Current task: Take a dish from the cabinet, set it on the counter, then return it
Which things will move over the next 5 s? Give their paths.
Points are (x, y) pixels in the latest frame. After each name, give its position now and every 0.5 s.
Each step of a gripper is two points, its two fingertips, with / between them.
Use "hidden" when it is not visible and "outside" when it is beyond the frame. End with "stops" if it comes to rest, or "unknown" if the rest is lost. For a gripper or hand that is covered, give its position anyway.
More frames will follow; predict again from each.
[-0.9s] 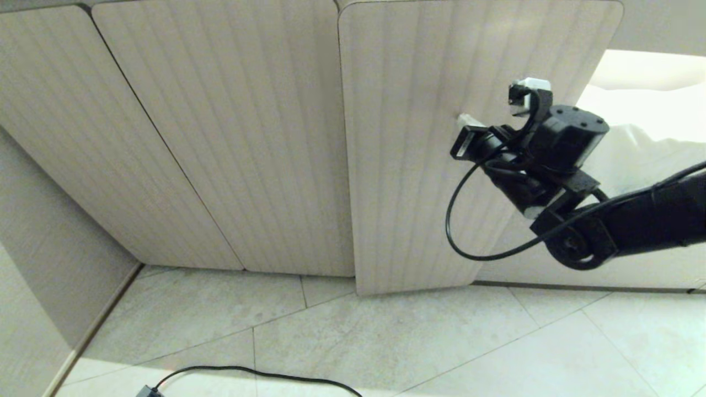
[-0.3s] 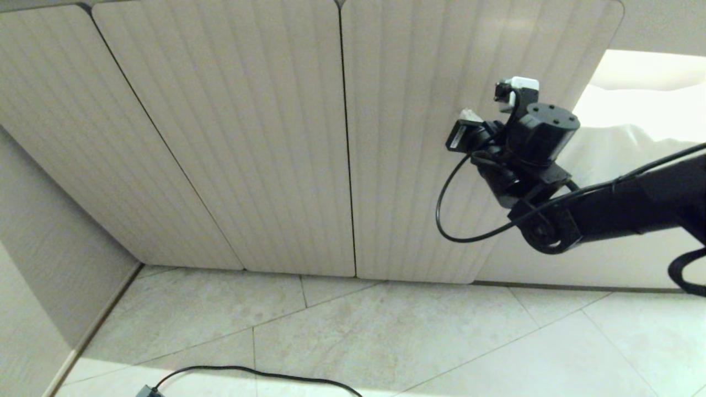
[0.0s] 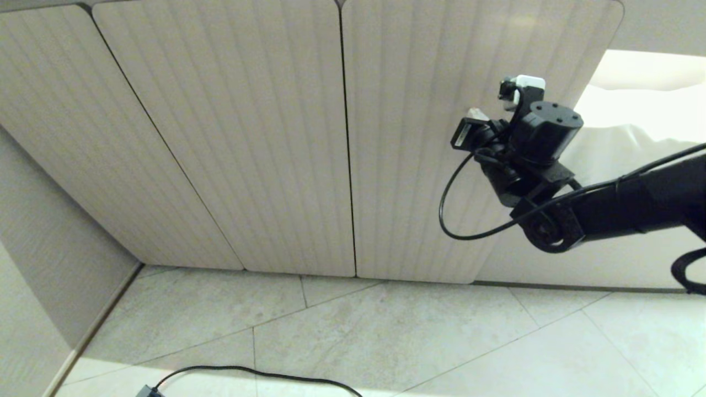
robot's right gripper: (476, 113)/(478, 113) (496, 110)/(498, 110) (522, 124)/(524, 125) (571, 178)/(573, 179) (621, 234)/(624, 234) (677, 315)/(680, 315) outside outside stops

